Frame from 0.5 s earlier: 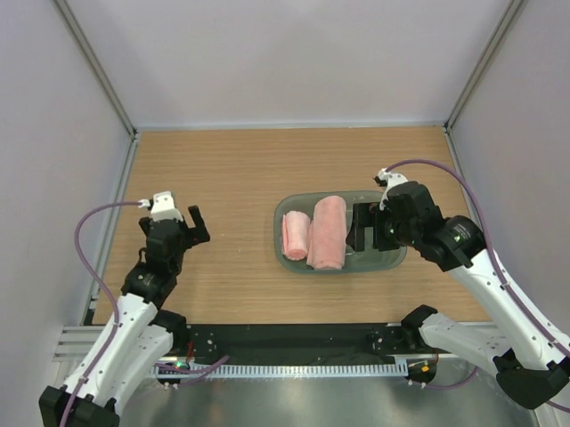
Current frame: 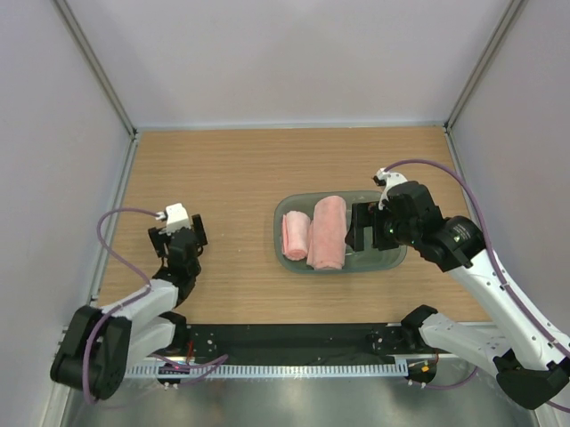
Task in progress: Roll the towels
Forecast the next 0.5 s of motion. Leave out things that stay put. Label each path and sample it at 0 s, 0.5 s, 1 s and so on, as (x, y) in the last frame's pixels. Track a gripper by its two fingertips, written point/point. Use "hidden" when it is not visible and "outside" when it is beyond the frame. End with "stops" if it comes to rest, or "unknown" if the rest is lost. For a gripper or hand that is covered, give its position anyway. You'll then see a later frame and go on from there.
robot's left gripper: (162, 234)/(191, 225) (166, 219)/(195, 213)

